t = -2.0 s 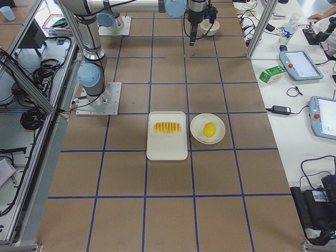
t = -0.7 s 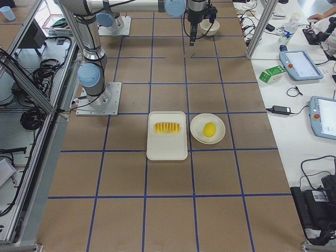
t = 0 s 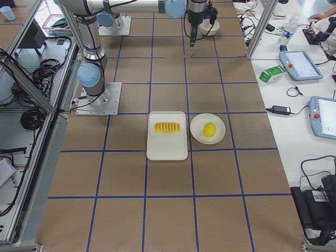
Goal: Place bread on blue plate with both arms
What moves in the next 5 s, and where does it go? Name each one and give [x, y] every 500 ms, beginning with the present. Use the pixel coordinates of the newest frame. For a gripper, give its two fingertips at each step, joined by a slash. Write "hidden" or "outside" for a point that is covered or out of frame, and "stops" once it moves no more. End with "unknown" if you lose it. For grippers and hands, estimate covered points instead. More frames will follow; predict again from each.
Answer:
ridged yellow bread: [167, 128] [167, 128] [167, 128] [167, 128] [167, 128] [167, 128] [167, 128] [167, 127] [169, 125] [176, 118] [183, 110]
right gripper: [192, 47]/[192, 44] [193, 49]/[193, 46] [194, 66]/[194, 63] [195, 86]/[195, 82] [185, 110]/[186, 105] [173, 130]/[173, 125] [170, 132]/[170, 126] [169, 132]/[169, 126] [171, 129]/[171, 124] [178, 121]/[178, 116] [186, 113]/[186, 108]

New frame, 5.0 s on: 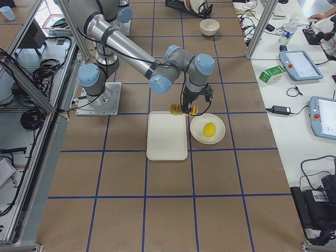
ridged yellow bread: [184, 110] [186, 99] [188, 88] [190, 79] [190, 67] [191, 57] [190, 53] [188, 53] [186, 54] [185, 57] [185, 58]
blue plate: hidden hidden [187, 13] [186, 42] [185, 52] [185, 54] stops
right gripper: [186, 113]/[186, 108] [188, 101]/[188, 96] [191, 90]/[191, 86] [192, 81]/[192, 77] [192, 69]/[192, 64] [192, 60]/[192, 55] [191, 55]/[191, 51] [188, 55]/[188, 51] [190, 55]/[190, 52] [197, 57]/[197, 53] [198, 60]/[198, 56]
left gripper: outside outside outside [183, 36]/[183, 34] [183, 45]/[183, 42] [183, 42]/[183, 38] [183, 38]/[183, 35] outside outside outside outside

